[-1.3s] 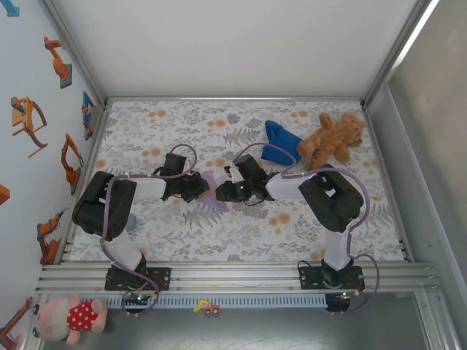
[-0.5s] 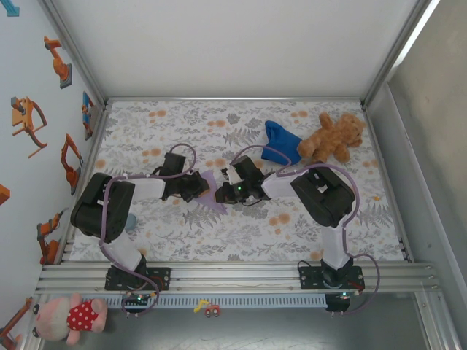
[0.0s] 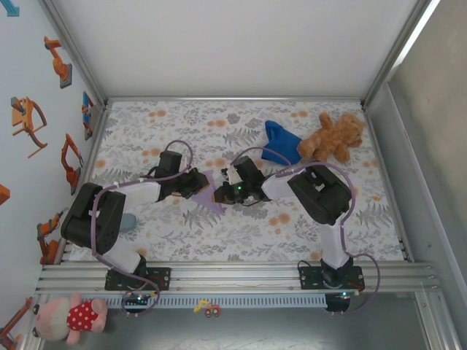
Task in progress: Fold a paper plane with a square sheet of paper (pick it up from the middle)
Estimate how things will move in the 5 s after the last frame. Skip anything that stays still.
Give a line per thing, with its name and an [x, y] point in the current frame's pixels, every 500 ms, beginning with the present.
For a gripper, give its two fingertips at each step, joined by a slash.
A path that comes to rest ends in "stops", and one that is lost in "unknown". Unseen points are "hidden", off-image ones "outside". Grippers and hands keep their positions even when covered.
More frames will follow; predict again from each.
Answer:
robot's right gripper: [212, 200]/[212, 200] [212, 199]/[212, 199] [212, 199]/[212, 199] [214, 199]/[217, 200] [218, 201]/[224, 202] stops

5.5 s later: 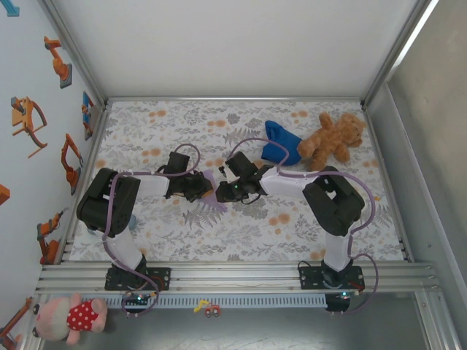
robot's left gripper: [212, 191]/[213, 190] [212, 191]/[213, 190] [213, 191]/[213, 190] [213, 191]/[214, 191] [213, 191]/[214, 191] [213, 191]/[214, 190] [211, 189]/[212, 188] [200, 179]/[202, 178] [182, 165]/[185, 164] [163, 169]/[178, 160] [155, 186]/[173, 174]
robot's right gripper: [217, 199]/[220, 199] [214, 202]/[214, 202] [215, 204]/[215, 204] [225, 215]/[226, 215] [219, 202]/[219, 202] [219, 203]/[219, 203] [219, 204]/[219, 204] [219, 203]/[220, 203] [219, 202]/[219, 202] [213, 187]/[222, 188] [216, 180]/[225, 180]

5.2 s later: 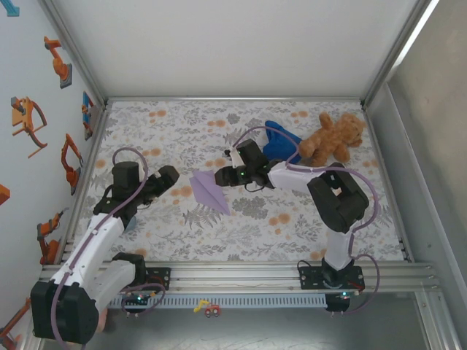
purple paper sheet: [208, 190] [208, 190] [205, 167] [201, 152] [198, 150] [197, 151] [193, 155] [186, 164] [200, 168] [205, 173] [207, 177]
robot's left gripper: [158, 186]/[175, 174] [162, 186]/[177, 173] [176, 180]/[190, 170] [197, 167]/[204, 163] [204, 159]/[206, 159] [204, 160]/[205, 160] [199, 160]/[201, 160] [193, 172]/[195, 173] [199, 180]/[201, 181] [200, 181]/[204, 184] [217, 186]/[224, 189]
robot's right gripper: [215, 180]/[223, 179] [214, 185]/[215, 184] [212, 161]/[212, 161] [208, 147]/[208, 147] [207, 146]/[207, 146] [208, 147]/[209, 148] [237, 145]/[243, 146] [272, 148]/[278, 149] [282, 151]/[288, 153] stops

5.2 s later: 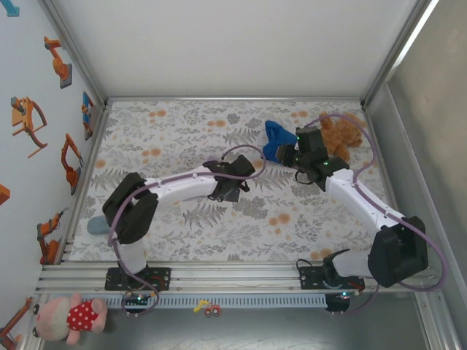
purple paper sheet: [207, 178] [208, 179] [208, 179] [207, 179] [214, 180] [214, 181] [215, 181] [217, 181] [228, 183] [234, 188] [237, 190]
robot's left gripper: [220, 190]/[230, 192] [201, 183]/[215, 182] [198, 183]/[213, 180] [198, 187]/[210, 183] [204, 189]/[212, 183] [205, 189]/[212, 184] [205, 190]/[211, 186] [203, 189]/[213, 186] [214, 194]/[227, 197] [225, 196]/[236, 203] [230, 195]/[238, 201]
robot's right gripper: [281, 152]/[289, 155] [272, 158]/[283, 162] [266, 161]/[275, 166] [245, 176]/[253, 180] [224, 192]/[230, 196] [221, 189]/[226, 193] [220, 185]/[222, 186] [223, 181]/[223, 181] [236, 187]/[236, 187] [240, 190]/[240, 190] [242, 192]/[242, 193]

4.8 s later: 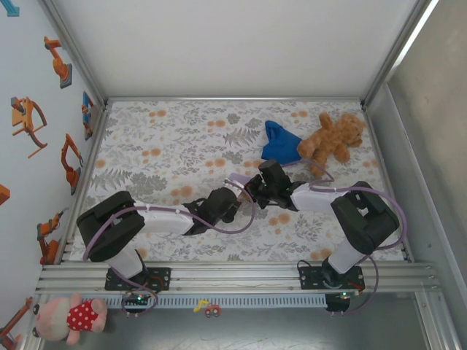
robot's left gripper: [229, 193]/[237, 200] [232, 196]/[239, 203] [235, 200]/[237, 202] [234, 204]/[234, 204] [237, 203]/[237, 203] [236, 202]/[236, 202] [235, 200]/[235, 200] [235, 201]/[235, 201] [234, 203]/[235, 203] [232, 203]/[235, 202] [227, 204]/[232, 202]
robot's right gripper: [241, 192]/[241, 192] [242, 192]/[242, 193] [243, 193]/[243, 194] [251, 182]/[257, 190] [257, 176]/[267, 183] [250, 182]/[263, 187] [240, 187]/[253, 190] [237, 186]/[249, 188] stops

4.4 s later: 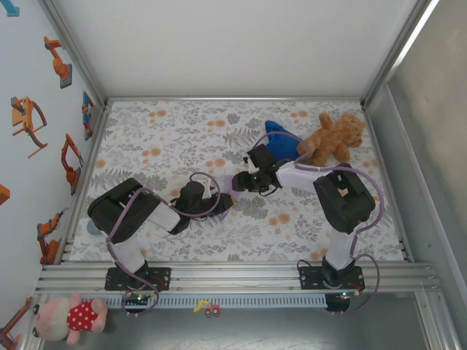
robot's left gripper: [233, 203]/[235, 202] [228, 204]/[233, 202] [223, 208]/[229, 207] [226, 205]/[232, 203] [225, 208]/[229, 207] [225, 208]/[228, 207] [225, 208]/[226, 207] [225, 208]/[227, 207] [220, 208]/[226, 206] [219, 201]/[228, 199] [220, 203]/[226, 202]

